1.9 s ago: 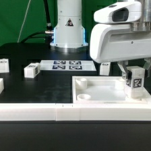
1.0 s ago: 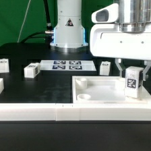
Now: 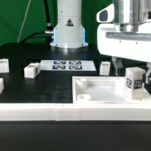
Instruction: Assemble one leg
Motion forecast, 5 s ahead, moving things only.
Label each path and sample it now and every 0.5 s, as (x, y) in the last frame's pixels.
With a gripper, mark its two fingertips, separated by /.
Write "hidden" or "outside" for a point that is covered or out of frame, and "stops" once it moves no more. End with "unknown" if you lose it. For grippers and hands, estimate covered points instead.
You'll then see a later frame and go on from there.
gripper: (124, 76)/(145, 81) (121, 78)/(150, 80) (121, 80)/(150, 79) (127, 80)/(142, 79) (128, 80)/(141, 79) (129, 79)/(141, 81) (131, 79)/(139, 82) (127, 77)/(145, 83) (124, 79)/outside (124, 80)/outside (128, 80)/(146, 79)

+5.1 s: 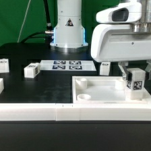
gripper: (129, 80)/(146, 79) (130, 80)/(143, 79) (128, 80)/(142, 81) (128, 78)/(138, 81) (130, 78)/(135, 81) (125, 76)/(142, 83) (121, 77)/(150, 81) (121, 79)/(150, 79) (124, 80)/(142, 79) (127, 80)/(140, 80) (129, 79)/(140, 81)

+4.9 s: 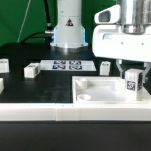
white table leg with tags: (134, 85) (134, 85) (135, 85) (135, 85) (135, 85) (135, 85) (135, 85) (128, 85) (121, 85) (116, 84) (116, 84)
white square tabletop: (108, 92) (108, 92) (107, 91) (107, 91) (107, 91) (107, 91) (107, 91) (104, 90) (100, 89) (96, 88) (96, 88)
gripper: (128, 79)/(141, 81) (131, 78)/(138, 81) (134, 78)/(136, 82) (135, 76)/(140, 84) (128, 76)/(149, 83) (123, 78)/outside (119, 80)/(150, 80) (127, 80)/(142, 80) (120, 79)/(133, 81) (110, 77)/(121, 80) (104, 76)/(128, 82)

